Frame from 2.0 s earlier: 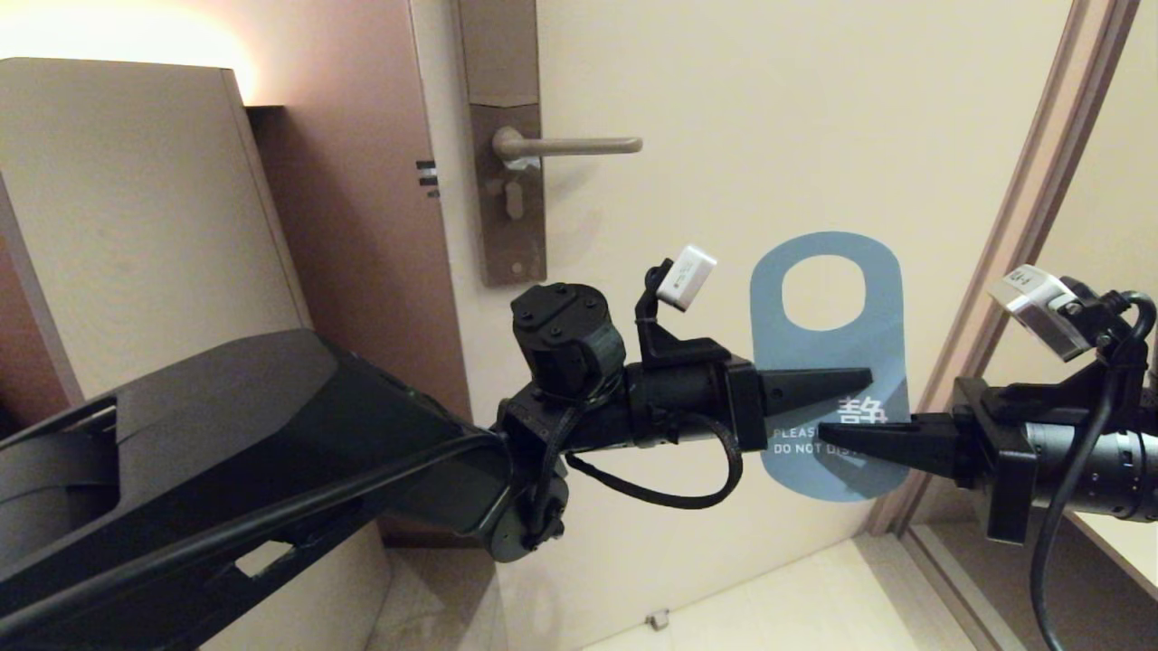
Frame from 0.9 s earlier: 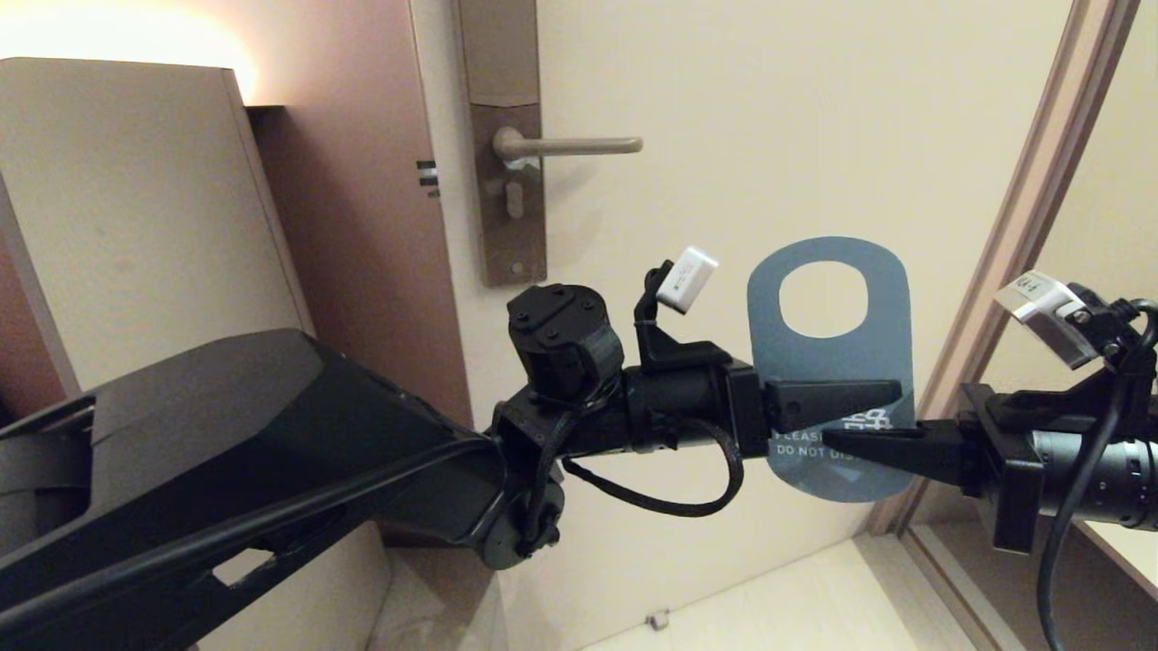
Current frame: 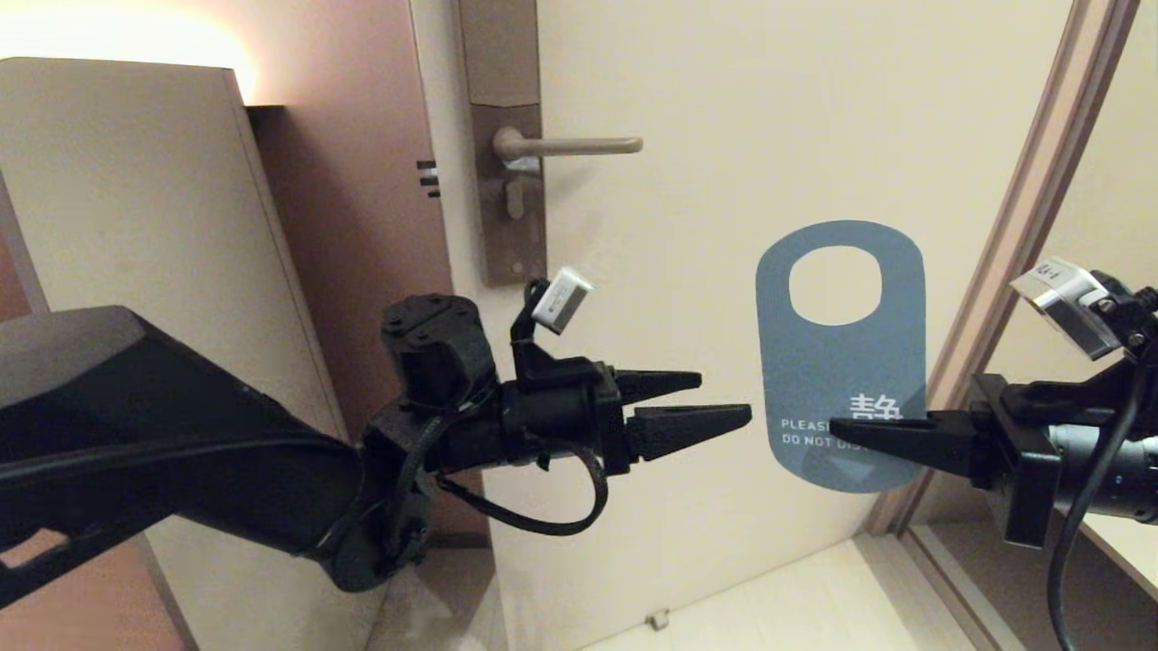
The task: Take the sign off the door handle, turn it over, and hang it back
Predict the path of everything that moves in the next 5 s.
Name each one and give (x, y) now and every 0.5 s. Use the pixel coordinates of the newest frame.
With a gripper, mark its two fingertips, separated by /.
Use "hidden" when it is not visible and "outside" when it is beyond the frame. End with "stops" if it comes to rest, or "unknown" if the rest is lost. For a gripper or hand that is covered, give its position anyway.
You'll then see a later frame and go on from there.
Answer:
blue and white door hanger sign: (841, 356) (852, 353) (868, 356) (882, 365) (898, 365) (918, 365) (925, 370) (927, 371) (926, 373) (920, 374) (911, 377)
robot's left gripper: (695, 382)/(747, 419) (617, 364)/(661, 403) (546, 375)/(581, 425) (486, 394)/(498, 415) (356, 392)/(358, 393) (160, 440)/(163, 440) (68, 564)/(71, 564) outside outside outside outside
robot's right gripper: (835, 421)/(835, 419) (844, 416)/(844, 415) (859, 419)/(859, 418) (872, 426)/(872, 424) (883, 427)/(884, 425) (902, 429)/(902, 428) stops

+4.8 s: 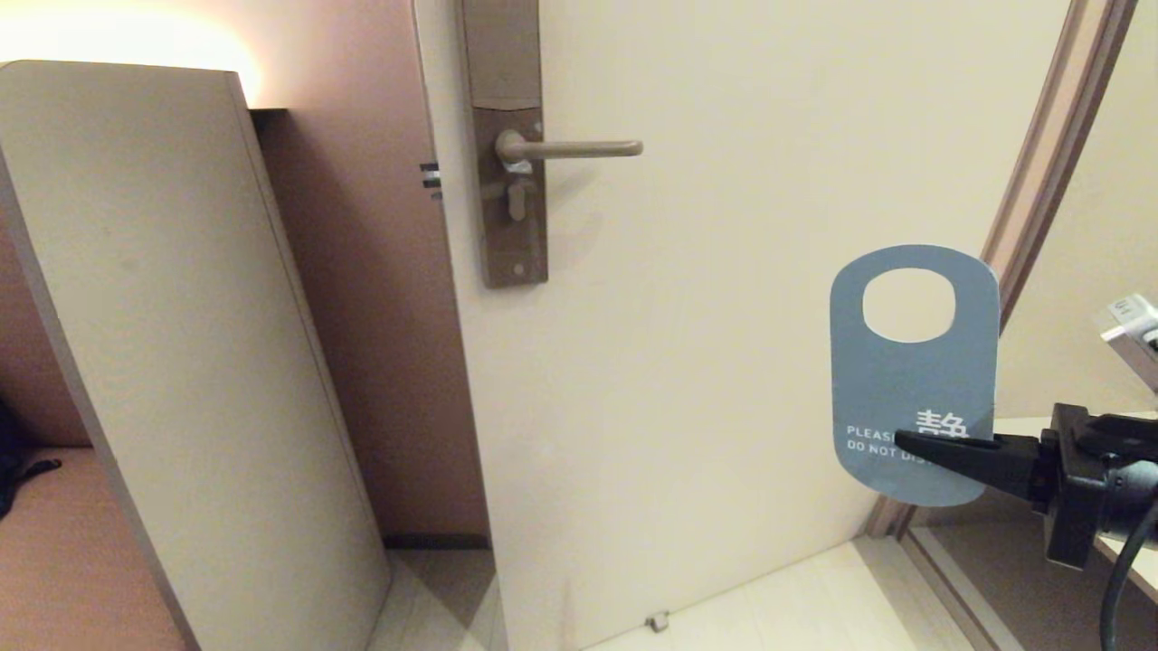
blue and white door hanger sign: (914, 374) (908, 381) (904, 349) (878, 262) (830, 208) (772, 198) (713, 188) (694, 188) (675, 190) (655, 195) (635, 200)
robot's right gripper: (902, 432)/(903, 431) (903, 441)/(903, 440) (890, 415)/(891, 414) (870, 307)/(871, 307) (810, 266)/(811, 266) (755, 245)/(756, 244) (711, 231)/(712, 230) (688, 222)/(690, 222) (674, 233)/(675, 232) (657, 234)/(658, 234) (636, 241)/(637, 241)

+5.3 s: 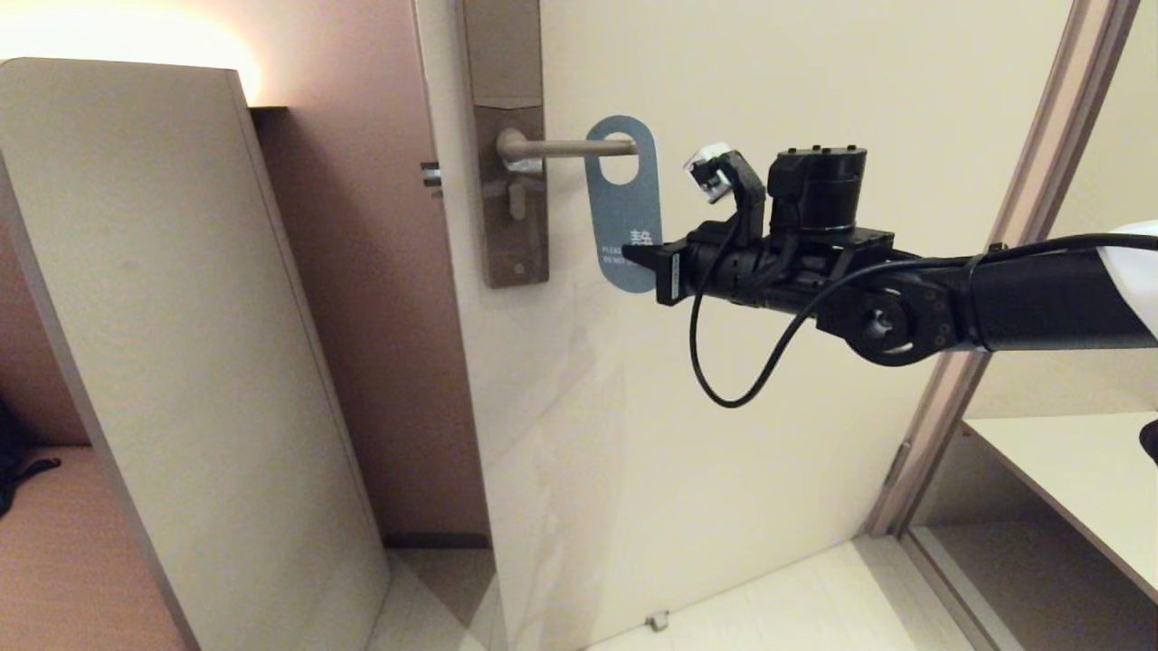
blue and white door hanger sign: (624, 203) (617, 197) (609, 192) (599, 196) (588, 207) (577, 213) stops
robot's right gripper: (627, 244)/(629, 243) (626, 238)/(627, 237) (612, 238)/(613, 237) (600, 239)/(601, 238) (591, 256)/(592, 255) (570, 273)/(603, 258) (559, 286)/(615, 260) (573, 280)/(639, 249) (569, 250)/(642, 221) (581, 238)/(630, 220) (608, 232)/(609, 232)

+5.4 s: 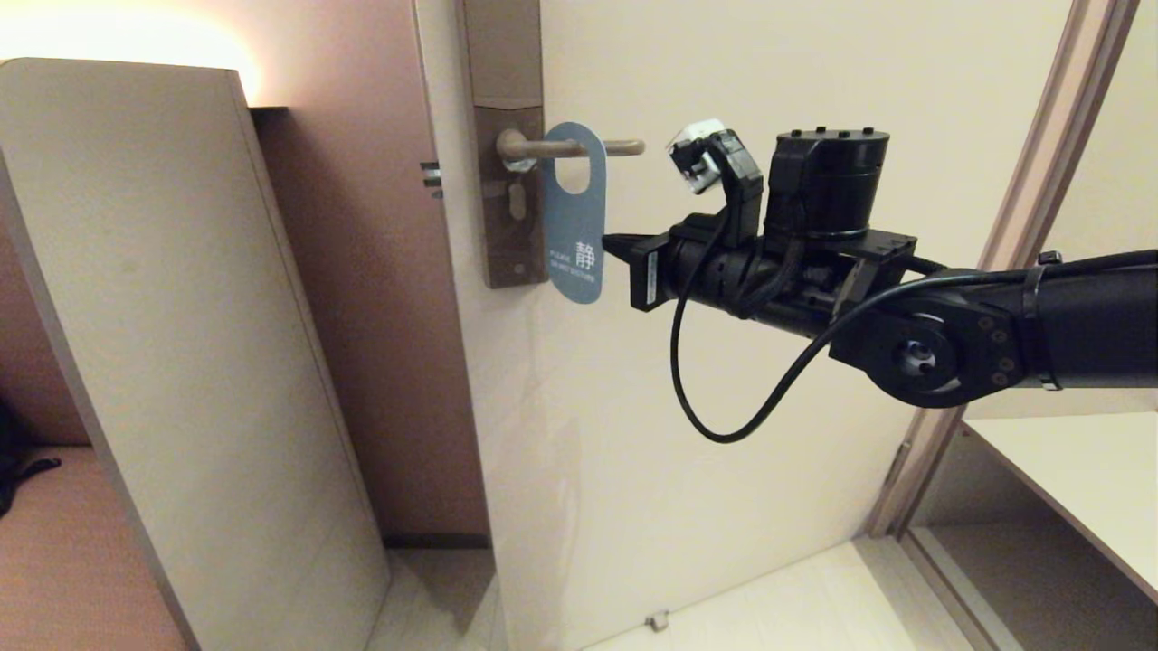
blue and white door hanger sign: (575, 213) (575, 214) (575, 215) (575, 215) (571, 215) (551, 215) (529, 213) (524, 213) stops
robot's right gripper: (607, 234)/(608, 234) (626, 242)/(627, 241) (647, 221)/(648, 220) (624, 199)/(625, 198) (591, 218)/(592, 218) (553, 204)/(554, 204) (514, 187)/(515, 186) (510, 199)/(512, 198) (511, 220)/(513, 220) (540, 232)/(542, 231) (673, 253)/(675, 253)

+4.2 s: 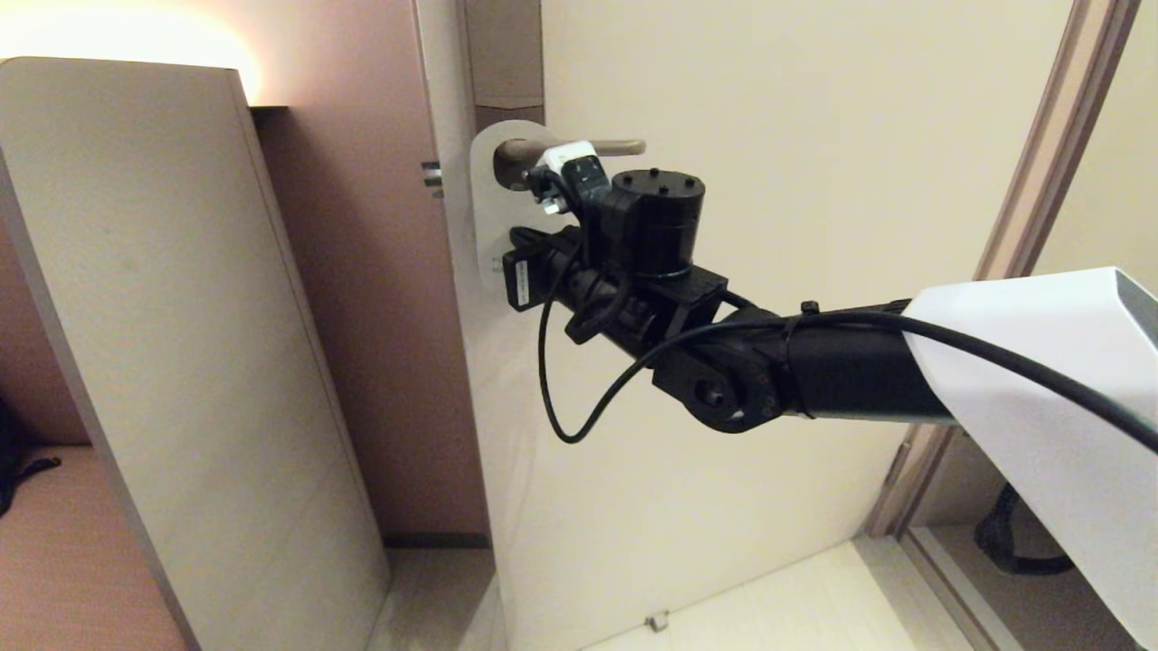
robot's right gripper: (516, 225)/(518, 225) (578, 243)/(580, 242) (762, 259)/(764, 259) (1029, 341)/(1031, 340) (1156, 499)/outside (1139, 615)/(1141, 614) outside outside stops

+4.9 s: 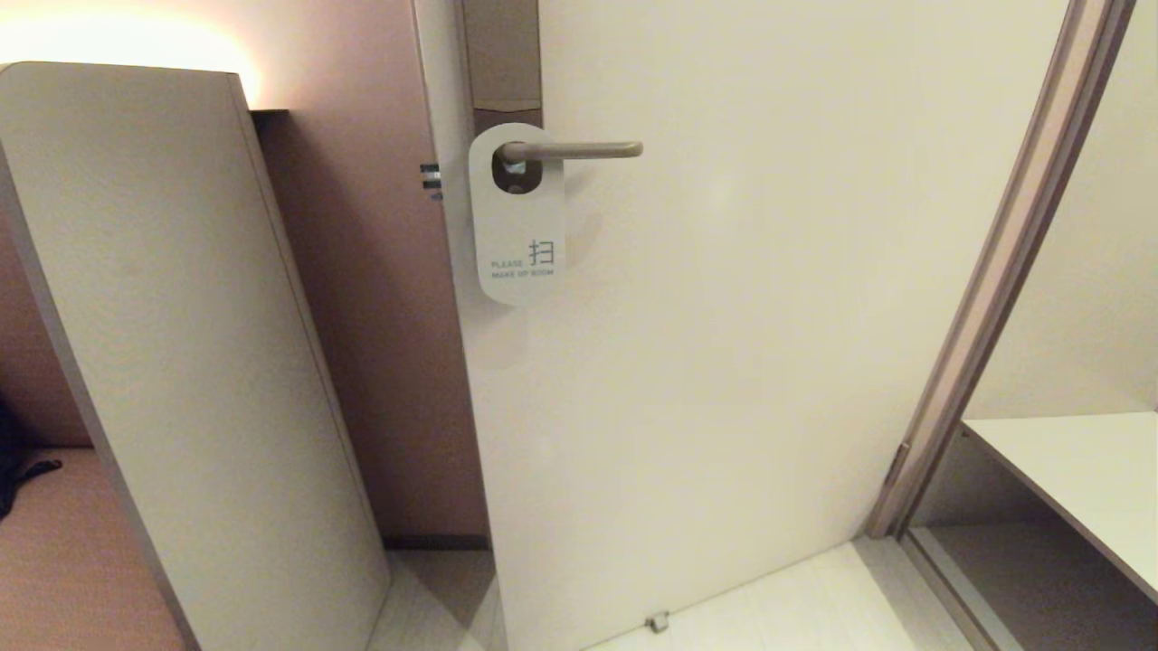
robot's left gripper: outside outside outside outside outside outside (185, 323)/(187, 323) (326, 254)/(327, 254) (380, 268)/(380, 268) (383, 270)/(384, 270) (408, 262)/(426, 268)

